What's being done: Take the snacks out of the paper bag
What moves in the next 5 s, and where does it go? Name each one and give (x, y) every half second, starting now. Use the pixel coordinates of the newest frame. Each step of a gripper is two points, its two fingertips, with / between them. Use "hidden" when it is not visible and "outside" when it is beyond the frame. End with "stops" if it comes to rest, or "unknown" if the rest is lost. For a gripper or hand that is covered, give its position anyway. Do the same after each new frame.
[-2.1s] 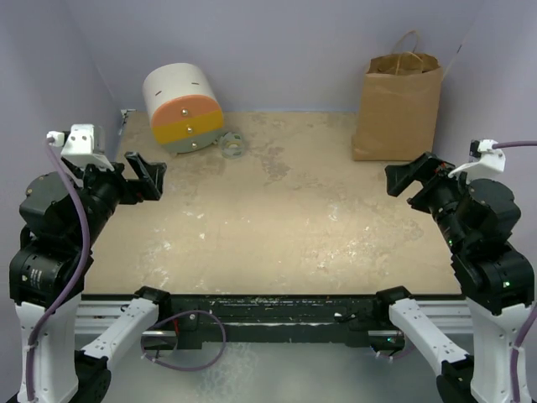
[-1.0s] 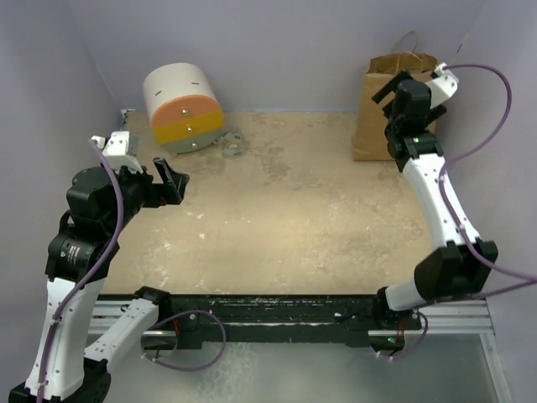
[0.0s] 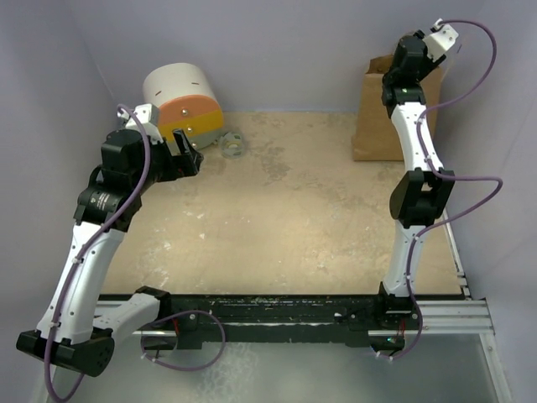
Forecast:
brown paper bag: (397, 107) (396, 111) (394, 126) (390, 150) (378, 179) (372, 197) (371, 203) (371, 207) (371, 209) (363, 201) (343, 183)
green chips bag: hidden (397, 87) (400, 100) (403, 124) (387, 161) (378, 175) (377, 181) (377, 184) (378, 185) (366, 178) (336, 162)
blue Burts crisps bag: hidden hidden hidden hidden (410, 181) (405, 198) (406, 202) (406, 205) (406, 206) (396, 197) (372, 175)
blue Kettle chips bag: hidden hidden hidden (386, 141) (371, 178) (369, 195) (371, 201) (372, 204) (372, 205) (363, 199) (340, 183)
red and navy snack bag: hidden hidden hidden hidden (377, 196) (375, 213) (377, 220) (378, 224) (378, 225) (371, 217) (352, 199)
robot's left gripper: (171, 160)/(201, 156) (167, 160)/(198, 155) (173, 168)/(201, 163) (183, 178)/(208, 174) (208, 187)/(228, 178) (272, 161)/(291, 155) (345, 124)/(368, 127) (369, 127)/(387, 128) (382, 126)/(392, 126) (392, 132)/(392, 132) (337, 113)/(337, 113)
robot's right gripper: (414, 50)/(426, 61) (419, 79)/(419, 79) (410, 107)/(410, 107) (381, 159)/(381, 159) (368, 221)/(368, 221) (382, 246)/(382, 246) (401, 242)/(401, 242) (403, 244)/(403, 244) (396, 247)/(396, 247) (395, 247)/(395, 247) (386, 224)/(386, 224)

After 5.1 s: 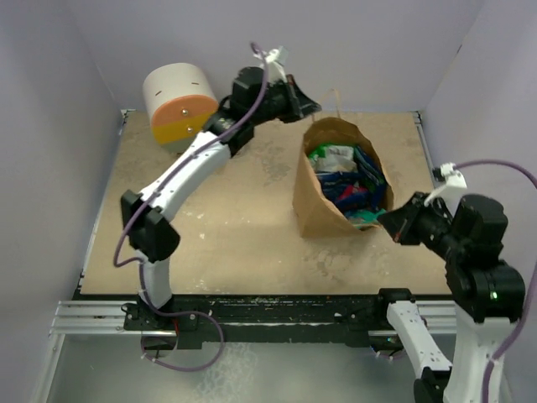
brown paper bag: (341, 181) (274, 185) (272, 207) (275, 212) (272, 210) (262, 211) (257, 211) (252, 212) (252, 212) (252, 212) (243, 205)
green chips bag: (332, 160) (265, 156) (261, 178) (269, 193) (264, 199) (237, 197) (228, 199) (220, 200) (220, 200) (220, 200) (215, 190)
blue Burts crisps bag: (369, 172) (292, 163) (279, 180) (268, 186) (255, 187) (248, 188) (246, 188) (243, 188) (243, 188) (243, 188) (239, 182)
blue Kettle chips bag: (337, 181) hidden hidden hidden (270, 204) (260, 207) (256, 207) (252, 207) (252, 207) (252, 207) (249, 199)
robot's left gripper: (320, 107)/(320, 107) (259, 106)/(259, 106) (265, 155)/(265, 155) (258, 164)/(258, 164) (236, 172)/(236, 172) (188, 179)/(215, 170) (181, 177)/(211, 173) (156, 183)/(186, 177) (172, 165)/(187, 162) (174, 164)/(183, 162) (185, 161)/(185, 161)
robot's right gripper: (380, 214)/(380, 214) (337, 176)/(337, 176) (329, 212)/(349, 218) (333, 203)/(353, 208) (341, 196)/(343, 197) (327, 182)/(327, 182) (326, 181)/(326, 181) stops

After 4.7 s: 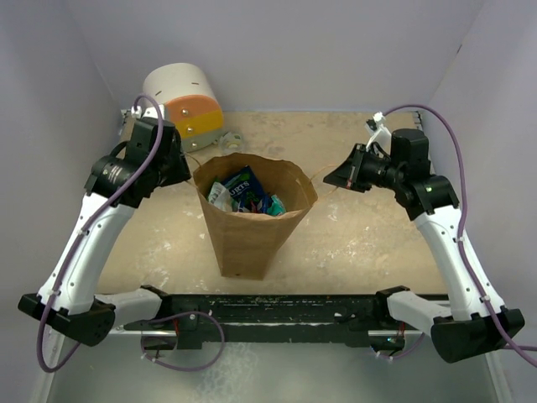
brown paper bag: (252, 212) (238, 201) (211, 193) (204, 202) (204, 215) (209, 224) (208, 224) stops
green chips bag: (220, 200) (211, 183) (193, 179) (216, 198) (224, 225) (223, 233) (222, 233) (222, 233) (222, 226) (223, 218) (235, 219)
blue Burts crisps bag: (243, 188) (235, 179) (212, 171) (209, 172) (208, 198) (206, 205) (208, 204) (210, 202) (208, 201) (205, 198) (209, 194)
blue Kettle chips bag: (252, 207) (248, 194) (216, 192) hidden hidden hidden hidden hidden hidden (210, 233) (208, 230)
robot's left gripper: (175, 172)/(187, 169) (173, 147)/(173, 147) (157, 113)/(157, 113) (206, 161)/(206, 161) (197, 184)/(197, 184) (188, 182)/(188, 182) (191, 174)/(191, 174) (194, 170)/(194, 170) (191, 168)/(191, 168) (185, 168)/(185, 168) (184, 162)/(184, 162)
robot's right gripper: (325, 178)/(325, 178) (320, 174)/(320, 174) (251, 177)/(251, 177) (247, 210)/(247, 210) (249, 236)/(253, 234) (288, 232)/(308, 217) (244, 247)/(241, 216) (248, 251)/(238, 228) (225, 237)/(220, 228) (211, 217)/(211, 217) (233, 200)/(233, 200)

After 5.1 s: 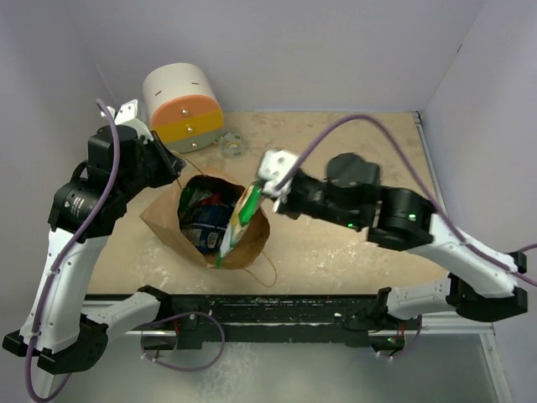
green chips bag: (240, 220) (311, 170) (300, 164) (289, 190) (343, 216) stops
robot's left gripper: (183, 162)/(183, 162) (183, 163)/(183, 163) (181, 166)/(181, 166) (180, 167)/(180, 167) (181, 167)/(181, 167) (183, 168)/(183, 168) (187, 173)/(187, 173) (193, 182)/(193, 182) (189, 180)/(189, 180) (189, 177)/(189, 177) (188, 174)/(188, 174)
robot's right gripper: (254, 185)/(254, 185) (344, 122)/(344, 122) (315, 144)/(315, 144) (307, 180)/(307, 180) (383, 202)/(400, 209) (327, 174)/(345, 179) (250, 222)/(262, 208) (214, 231)/(222, 207) (217, 218)/(223, 196) (214, 200)/(219, 187) (213, 218)/(217, 201)

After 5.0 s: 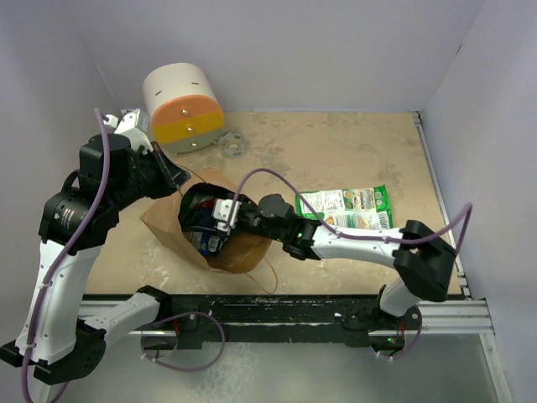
blue Burts crisps bag: (214, 201) (214, 201) (213, 207) (217, 211) (236, 212) (290, 189) (315, 195) (325, 210) (337, 213) (342, 214) (342, 214)
robot's left gripper: (188, 174)/(188, 174) (190, 173)/(190, 173) (189, 170)/(189, 170) (185, 170)/(185, 170) (182, 168)/(182, 168) (183, 172)/(183, 172) (183, 176)/(183, 176) (188, 176)/(188, 176) (185, 176)/(185, 176) (189, 184)/(189, 184) (193, 189)/(193, 189)
robot's right gripper: (213, 219)/(217, 201) (212, 214)/(219, 189) (211, 200)/(215, 189) (208, 196)/(208, 196) (232, 203)/(232, 203) (319, 161)/(319, 161) (314, 189)/(314, 189) (339, 213)/(339, 213) (354, 212)/(354, 212) (360, 198)/(375, 213) (333, 187)/(353, 186)

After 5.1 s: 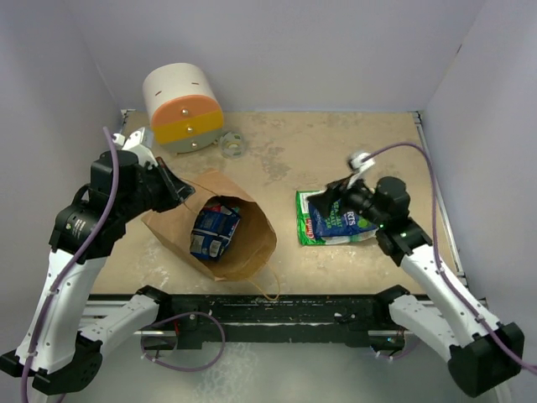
blue Kettle chips bag: (215, 233) (215, 233) (214, 233) (213, 233) (214, 233) (228, 235) (271, 212) (312, 177) (314, 189) (326, 200) (334, 207)
robot's left gripper: (193, 189)/(193, 189) (192, 188)/(192, 188) (194, 190)/(194, 190) (194, 192)/(194, 192) (191, 192)/(191, 192) (185, 186)/(185, 186) (188, 185)/(188, 185) (186, 189)/(186, 189) stops
robot's right gripper: (308, 197)/(325, 185) (236, 263)/(233, 235) (231, 256)/(221, 232) (220, 241)/(216, 229) (211, 225)/(211, 225) (227, 220)/(227, 220) (289, 178)/(289, 178) (330, 146)/(330, 146) (324, 182)/(324, 182) (333, 194)/(333, 194) (359, 199)/(359, 199)

